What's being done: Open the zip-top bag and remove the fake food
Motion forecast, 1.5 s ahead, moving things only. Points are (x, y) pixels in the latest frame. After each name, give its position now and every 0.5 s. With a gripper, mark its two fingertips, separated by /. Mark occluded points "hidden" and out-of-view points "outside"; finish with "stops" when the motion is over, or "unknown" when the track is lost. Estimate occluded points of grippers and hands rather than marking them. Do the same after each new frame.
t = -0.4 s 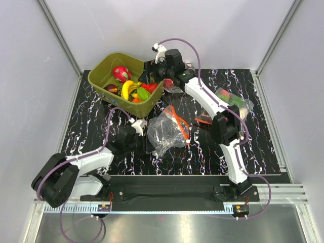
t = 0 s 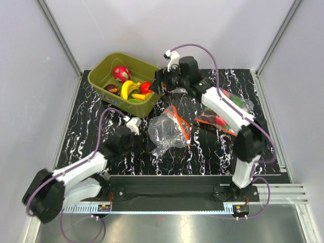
robot's left gripper: (144, 144)/(156, 145) (119, 127)/(136, 126) (99, 116)/(119, 113) unknown
robot's right gripper: (150, 88)/(162, 82) (187, 105)/(203, 101) (215, 105)/(235, 105) unknown

